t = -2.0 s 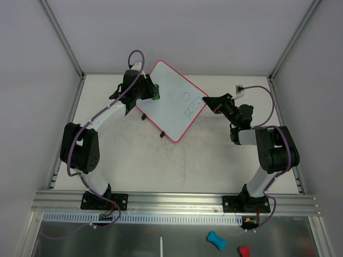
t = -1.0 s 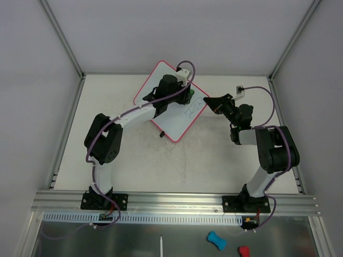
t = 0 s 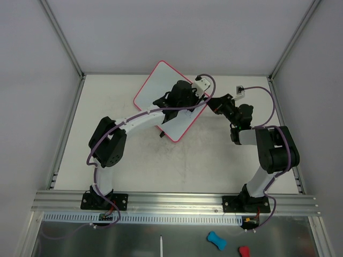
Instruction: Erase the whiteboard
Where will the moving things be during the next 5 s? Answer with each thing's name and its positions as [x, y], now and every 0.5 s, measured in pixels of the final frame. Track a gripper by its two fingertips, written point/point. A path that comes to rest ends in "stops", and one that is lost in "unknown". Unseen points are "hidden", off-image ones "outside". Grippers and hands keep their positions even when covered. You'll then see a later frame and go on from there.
green bone-shaped eraser: hidden hidden hidden [186, 120] [182, 120] [185, 112] [192, 103] hidden hidden [171, 88] [173, 98]
left gripper: [193, 104]/[199, 103] [194, 111]/[200, 110] [190, 116]/[195, 116] [184, 120]/[189, 120] [179, 120]/[184, 120] [183, 111]/[189, 112] [190, 101]/[196, 102] [192, 99]/[198, 101] [192, 97]/[198, 98] [168, 89]/[174, 89] [172, 100]/[178, 99]

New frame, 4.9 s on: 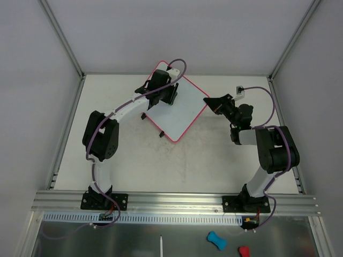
green bone-shaped eraser: [173, 98] hidden [174, 100] [151, 111] [139, 128] [140, 138] stops
left gripper: [169, 98]/[175, 97] [187, 111]/[193, 111] [173, 102]/[178, 101] [149, 113]/[154, 110] [137, 130]/[142, 127] [137, 138]/[143, 135] [138, 138]/[145, 134] [137, 138]/[143, 133] [141, 136]/[132, 117] [139, 139]/[128, 121] [137, 142]/[126, 125]
right gripper: [203, 99]/[205, 101] [204, 99]/[206, 101] [203, 98]/[205, 100] [202, 98]/[204, 100] [202, 98]/[204, 100] [202, 98]/[204, 100] [202, 98]/[204, 100] [202, 98]/[203, 101] [196, 101]/[206, 112] [204, 106]/[213, 120] [215, 113]/[221, 128]

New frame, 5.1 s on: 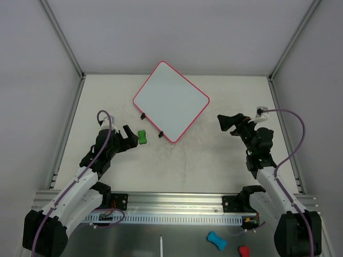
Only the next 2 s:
right gripper: [218, 115]/[223, 131] [228, 130]/[229, 141] [233, 133]/[232, 142] [233, 133]/[232, 143] [232, 135]/[230, 145]

